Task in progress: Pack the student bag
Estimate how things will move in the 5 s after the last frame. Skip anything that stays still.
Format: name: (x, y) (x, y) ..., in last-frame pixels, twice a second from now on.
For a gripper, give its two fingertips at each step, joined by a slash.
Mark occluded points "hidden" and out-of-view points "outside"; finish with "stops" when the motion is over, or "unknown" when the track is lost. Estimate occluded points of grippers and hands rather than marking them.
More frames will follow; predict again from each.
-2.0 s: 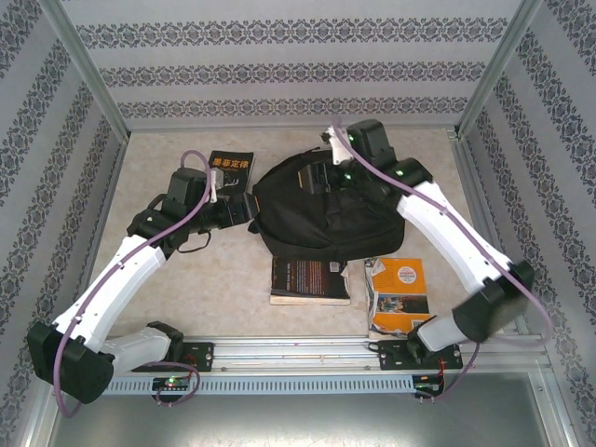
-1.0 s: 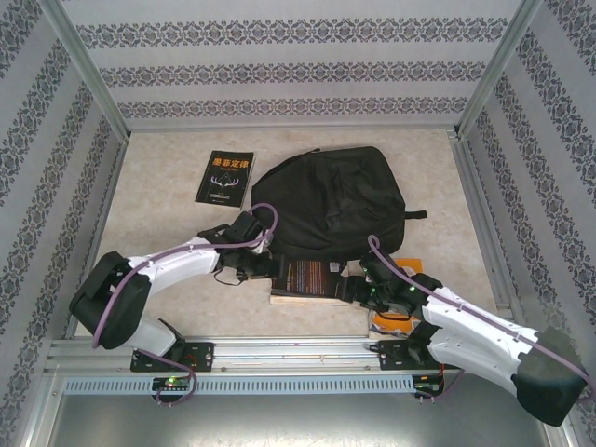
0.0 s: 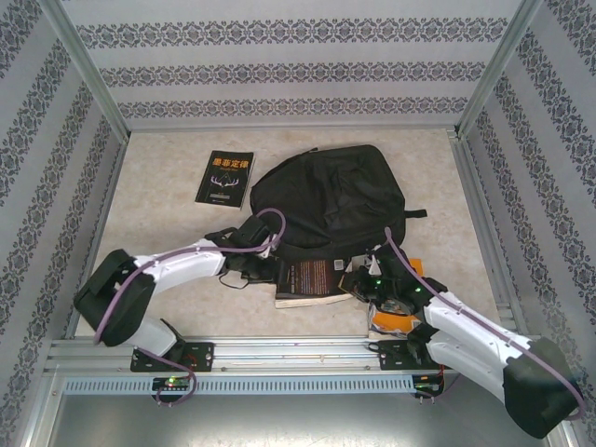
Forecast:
thick dark brown book: (314, 281) (308, 273) (304, 256) (304, 238) (307, 238) (310, 238) (304, 233) (295, 228) (270, 211) (192, 221) (173, 235)
robot's left gripper: (272, 280)/(285, 280) (255, 249)/(281, 252) (260, 256)/(278, 244) (283, 232)/(283, 228) (283, 229)/(283, 228) (284, 230)/(284, 228) (281, 238)/(281, 235) (282, 242)/(282, 240) (245, 219)/(245, 217) (184, 229)/(186, 227) (174, 241)/(177, 240)
robot's right gripper: (340, 285)/(343, 287) (337, 283)/(339, 284) (336, 259)/(337, 260) (335, 242)/(337, 245) (338, 234)/(344, 246) (336, 242)/(336, 243) (339, 241)/(339, 243) (336, 242)/(337, 243) (342, 223)/(349, 227) (291, 207)/(306, 206) (301, 192)/(321, 186)

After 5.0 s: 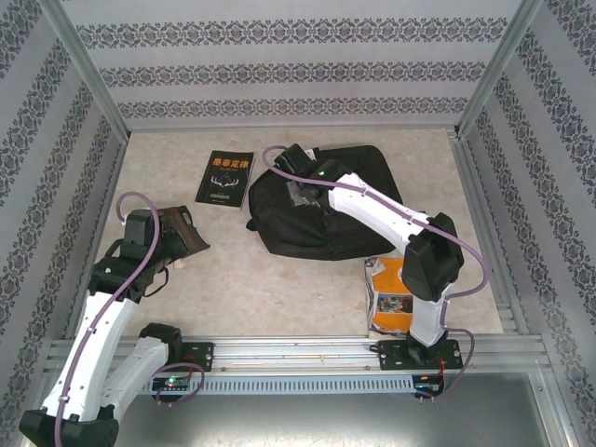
black backpack: (327, 203) (328, 202) (333, 201) (338, 206) (340, 210) (341, 209) (343, 209) (345, 209) stops
thick dark brown book: (173, 235) (180, 236) (183, 237) (213, 210) (244, 194) (270, 190) (287, 192) (293, 200) (299, 209) (310, 213) (323, 214)
robot's left gripper: (174, 241)/(176, 240) (180, 243)/(183, 242) (182, 243)/(185, 242) (199, 223)/(201, 221) (236, 197)/(238, 196) (263, 199)/(263, 197) (275, 197)/(276, 196) (278, 200)/(279, 199) (271, 213)/(272, 212) (299, 210)/(300, 209) (320, 206)/(321, 204)
robot's right gripper: (300, 192)/(321, 187) (318, 200)/(331, 192) (334, 188)/(335, 188) (349, 186)/(349, 186) (346, 191)/(346, 191) (328, 186)/(347, 186) (311, 187)/(334, 185) (338, 185)/(343, 184) (344, 168)/(345, 168) (339, 173)/(341, 172) (339, 171)/(341, 171)

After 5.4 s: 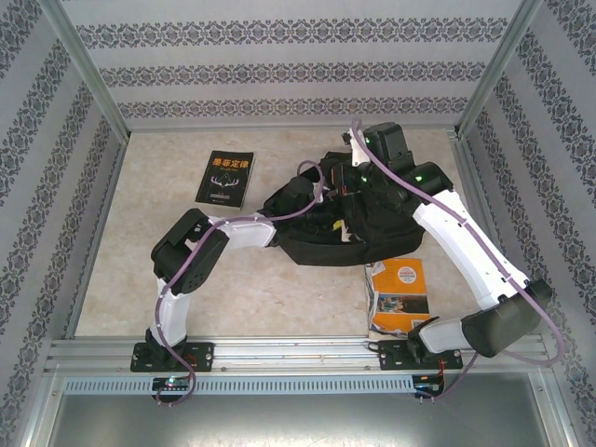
black backpack: (348, 210) (350, 198) (351, 187) stops
thick dark brown book: (333, 215) (345, 204) (357, 193) hidden hidden hidden hidden hidden hidden hidden hidden
small orange paperback: hidden hidden (314, 235) (314, 235) (314, 235) (314, 235) (314, 234) (308, 237) (290, 258) (290, 282) (289, 279)
robot's left gripper: (350, 217)/(359, 208) (309, 200)/(325, 191) (261, 202)/(283, 193) (251, 215)/(274, 207) (249, 231)/(272, 220) (258, 241)/(278, 230) (255, 242)/(275, 230) (253, 240)/(273, 229) (243, 230)/(265, 220) (260, 254)/(280, 246) (264, 270)/(284, 264)
robot's right gripper: (336, 174)/(337, 174) (349, 172)/(351, 172) (364, 142)/(366, 142) (325, 146)/(327, 146) (330, 177)/(351, 176) (337, 248)/(352, 252) (333, 238)/(342, 246) (336, 243)/(336, 243) (310, 268)/(311, 268) (328, 269)/(340, 273) (314, 295)/(325, 297)

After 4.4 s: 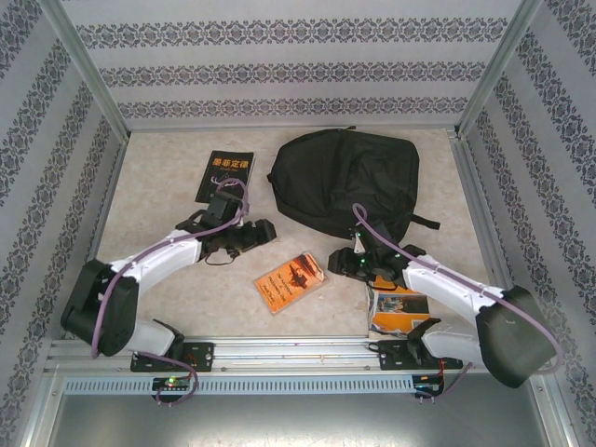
small orange paperback: (290, 282) (289, 281) (290, 273) (293, 266) (293, 266) (293, 264) (295, 260) (297, 254) (293, 249) (292, 244) (292, 239)
robot's left gripper: (253, 245)/(273, 236) (266, 265)/(286, 258) (270, 278)/(287, 270) (272, 278)/(288, 270) (273, 275)/(286, 268) (275, 274)/(287, 269) (275, 274)/(287, 268) (264, 261)/(280, 251) (280, 259)/(287, 248) (286, 245)/(287, 242) (285, 239)/(286, 236)
robot's right gripper: (330, 266)/(343, 270) (316, 296)/(327, 298) (307, 251)/(318, 255) (323, 252)/(334, 256) (309, 265)/(319, 269) (306, 262)/(311, 264) (300, 264)/(301, 264) (305, 255)/(307, 256) (300, 250)/(301, 251) (303, 245)/(311, 252) (298, 233)/(306, 243)

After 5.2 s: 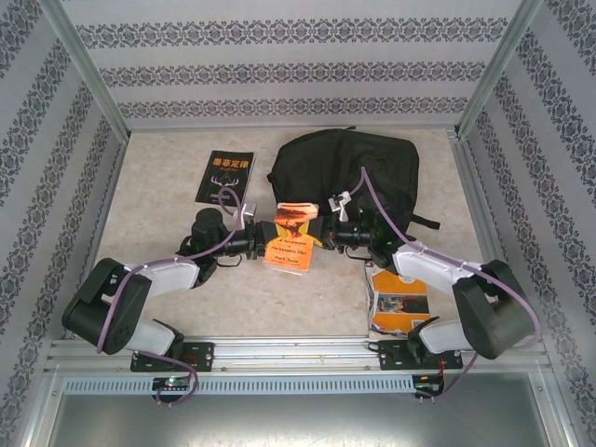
small orange paperback: (292, 237) (304, 215) (307, 208) (304, 210) (300, 211) (264, 194) (223, 211) (214, 213) (207, 215) stops
robot's left gripper: (285, 238)/(286, 234) (281, 227)/(281, 217) (280, 224)/(280, 214) (285, 221)/(286, 212) (285, 223)/(286, 220) (251, 206)/(253, 203) (215, 221)/(220, 219) (200, 225)/(206, 223) stops
robot's right gripper: (301, 231)/(303, 233) (314, 214)/(315, 217) (316, 208)/(317, 212) (309, 208)/(310, 212) (309, 213)/(310, 217) (331, 201)/(343, 211) (306, 171)/(324, 175) (267, 167)/(285, 165) (270, 167)/(280, 166) (277, 175)/(278, 175) (277, 166)/(277, 166)

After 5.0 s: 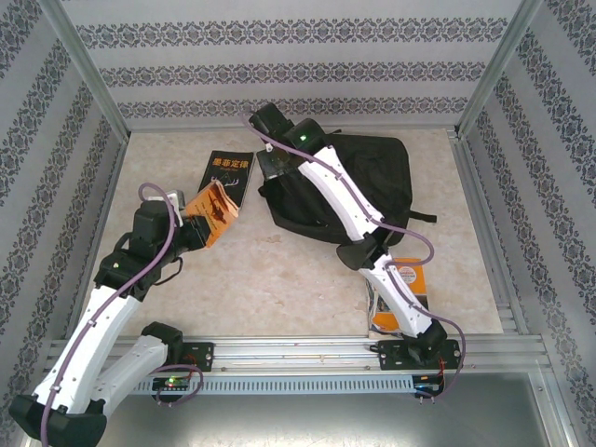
black backpack: (340, 187) (316, 198) (319, 207) (322, 213) (324, 213) (326, 212) (327, 211) (327, 211) (331, 208) (336, 206) (339, 204)
thick dark brown book: hidden (327, 216) (332, 221) (336, 225) (339, 226) (339, 225) (339, 225) (340, 225) (343, 222) (347, 218) (349, 216)
small orange paperback: (208, 214) (217, 205) (232, 210) (259, 218) (277, 222) (284, 223) (288, 223) (292, 223) (302, 220) (316, 216) (323, 213)
robot's left gripper: (199, 224)/(205, 223) (205, 217)/(211, 215) (213, 222)/(219, 221) (246, 226)/(250, 224) (265, 228)/(268, 226) (268, 229)/(271, 226) (265, 227)/(268, 225) (279, 232)/(283, 230) (306, 217)/(309, 214) (322, 213)/(333, 202) (300, 223)/(317, 211)
robot's right gripper: (277, 166)/(277, 166) (283, 172)/(284, 172) (320, 201)/(321, 200) (321, 193)/(321, 193) (315, 185)/(315, 185) (317, 181)/(317, 181) (321, 178)/(322, 178) (319, 179)/(319, 179) (316, 174)/(316, 174) (315, 171)/(315, 171) (333, 174)/(334, 174)

